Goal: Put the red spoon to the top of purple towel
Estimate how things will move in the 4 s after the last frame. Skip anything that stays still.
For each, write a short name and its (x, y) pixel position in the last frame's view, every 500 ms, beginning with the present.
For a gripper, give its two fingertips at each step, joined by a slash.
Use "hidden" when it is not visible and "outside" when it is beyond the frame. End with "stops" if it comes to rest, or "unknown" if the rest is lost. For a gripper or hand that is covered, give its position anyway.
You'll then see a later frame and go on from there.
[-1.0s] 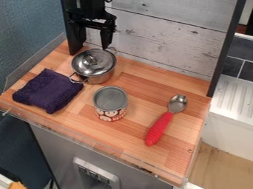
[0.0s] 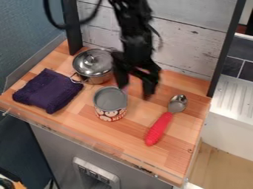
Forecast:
red-handled spoon: (166, 120) (166, 120) (166, 120) (160, 113) (134, 81) (81, 70) (49, 71) (42, 81) (43, 82)
black robot gripper: (122, 88)/(147, 99) (144, 107)/(170, 119) (153, 123)/(172, 133) (151, 117)/(163, 124) (127, 84)/(139, 90) (73, 75)/(85, 79) (41, 75)/(53, 79) (33, 85)/(45, 88) (32, 86)/(50, 90)

